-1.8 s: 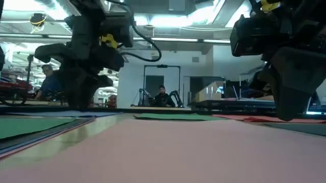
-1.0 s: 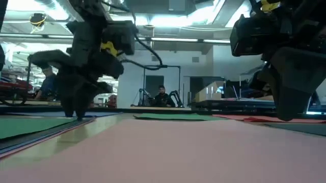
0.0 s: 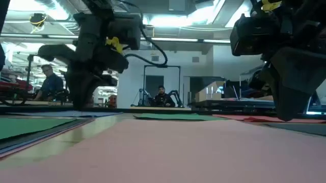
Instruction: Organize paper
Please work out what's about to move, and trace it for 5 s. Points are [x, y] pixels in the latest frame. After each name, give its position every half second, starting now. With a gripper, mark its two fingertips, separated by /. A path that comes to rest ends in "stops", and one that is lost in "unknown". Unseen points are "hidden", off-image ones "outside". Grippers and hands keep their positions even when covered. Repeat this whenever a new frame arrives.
green paper sheet: [25, 126] [25, 126] [25, 126] [26, 125] [26, 125] [27, 125] [62, 121] [106, 115] [149, 110] [164, 109] [172, 108]
left gripper: [76, 109]/[80, 110] [74, 111]/[81, 113] [72, 113]/[81, 115] [71, 114]/[81, 116] [73, 112]/[79, 113] [74, 110]/[77, 110] [110, 97]/[112, 98] [143, 88]/[145, 88] [166, 85]/[168, 85] [172, 86]/[174, 86] [177, 84]/[179, 84]
right gripper: [281, 118]/[287, 120] [281, 118]/[287, 120] [281, 118]/[287, 120] [281, 118]/[287, 121] [281, 118]/[287, 121] [280, 118]/[286, 121] [280, 118]/[286, 121] [263, 117]/[268, 120] [240, 116]/[244, 118] [235, 118]/[238, 118] [235, 111]/[238, 111]

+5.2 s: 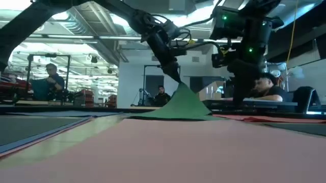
green paper sheet: [177, 107] [182, 107] [186, 107] [187, 107] [177, 116] stops
left gripper: [179, 83]/[181, 82] [180, 85]/[182, 85] [182, 85]/[184, 84] [183, 84]/[185, 83] [185, 80]/[187, 79] [167, 84]/[169, 83] [154, 87]/[156, 86] [160, 79]/[163, 78] [167, 72]/[170, 70] [156, 83]/[159, 81] [132, 103]/[135, 102]
right gripper: [235, 106]/[238, 106] [231, 104]/[234, 104] [231, 104]/[234, 104] [231, 104]/[234, 104] [232, 104]/[235, 104] [235, 105]/[238, 105] [235, 103]/[238, 104] [232, 90]/[235, 91] [228, 77]/[231, 79] [217, 69]/[219, 71] [228, 92]/[231, 94]

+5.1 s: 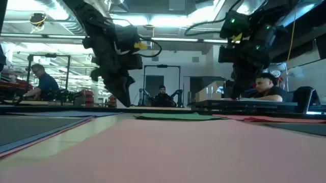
left gripper: [127, 107]/[130, 106] [130, 118]/[133, 117] stops
right gripper: [232, 99]/[234, 100] [228, 116]/[231, 116] [231, 118]/[234, 119] [228, 118]/[231, 119] [226, 118]/[229, 119] stops

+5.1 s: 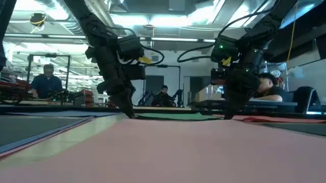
dark gray paper sheet: [27, 129] [27, 129] [27, 129] [27, 129] [27, 129] [27, 129] [27, 130] [29, 129] [37, 125] [49, 119] [55, 116]
blue paper sheet: [34, 132] [34, 132] [34, 132] [34, 132] [34, 132] [34, 133] [34, 134] [35, 132] [43, 125] [55, 117] [61, 114]
pink and red paper sheets: [37, 135] [37, 135] [37, 135] [37, 135] [37, 135] [37, 136] [36, 137] [37, 134] [45, 127] [56, 118] [62, 115]
left gripper: [131, 118]/[134, 117] [113, 108]/[117, 108] [84, 105]/[89, 105] [75, 109]/[83, 109] [84, 111]/[95, 111] [84, 119]/[93, 118] [79, 117]/[83, 116] [71, 107]/[74, 106] [74, 87]/[77, 87] [81, 68]/[84, 67] [86, 65]/[88, 64]
right gripper: [224, 118]/[228, 119] [228, 111]/[231, 111] [231, 98]/[234, 99] [224, 97]/[227, 97] [218, 94]/[221, 95] [216, 94]/[219, 95] [215, 94]/[219, 95] [215, 94]/[219, 95] [208, 93]/[212, 94] [183, 83]/[186, 86] [126, 42]/[127, 51]

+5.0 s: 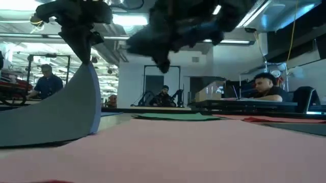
dark gray paper sheet: [55, 116] [57, 115] [60, 114] [57, 114] [52, 120] [57, 115] [59, 108] stops
blue paper sheet: [61, 114] [63, 113] [66, 109] [65, 108] [60, 115] [64, 109] [66, 100] stops
pink and red paper sheets: [62, 115] [64, 114] [67, 111] [66, 110] [62, 116] [66, 111] [68, 103] stops
pink paper sheet: [184, 154] [185, 154] [191, 154] stops
left gripper: [86, 65]/[88, 64] [87, 65]/[89, 64] [86, 64]/[89, 63] [84, 64]/[87, 63] [76, 75]/[79, 75] [78, 71]/[81, 71] [83, 53]/[86, 52] [80, 47]/[83, 47] [75, 54]/[78, 54] stops
right gripper: [126, 42]/[127, 51] [83, 54]/[86, 62] [91, 74]/[96, 81] [90, 72]/[95, 79] [106, 90]/[110, 97] [104, 85]/[108, 91] [105, 88]/[110, 94] [105, 88]/[110, 94] [104, 88]/[109, 94] [105, 90]/[110, 97] [107, 98]/[115, 106]

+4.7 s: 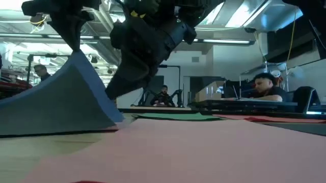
dark gray paper sheet: [60, 109] [60, 109] [60, 109] [59, 109] [58, 109] [57, 110] [56, 110] [56, 110] stops
left gripper: [75, 52]/[78, 51] [76, 52]/[79, 51] [76, 52]/[79, 51] [74, 51]/[77, 51] [73, 51]/[76, 50] [73, 51]/[76, 50] [73, 50]/[76, 49] [73, 50]/[76, 49] [72, 50]/[75, 49] [70, 50]/[73, 49] [69, 49]/[72, 48]
right gripper: [105, 91]/[110, 100] [108, 102]/[119, 111] [105, 100]/[116, 112] [90, 115]/[99, 130] [84, 120]/[87, 134] [84, 127]/[86, 133] [83, 128]/[86, 132] [107, 127]/[112, 132] [93, 120]/[97, 134] [85, 129]/[88, 134] [94, 124]/[98, 128]

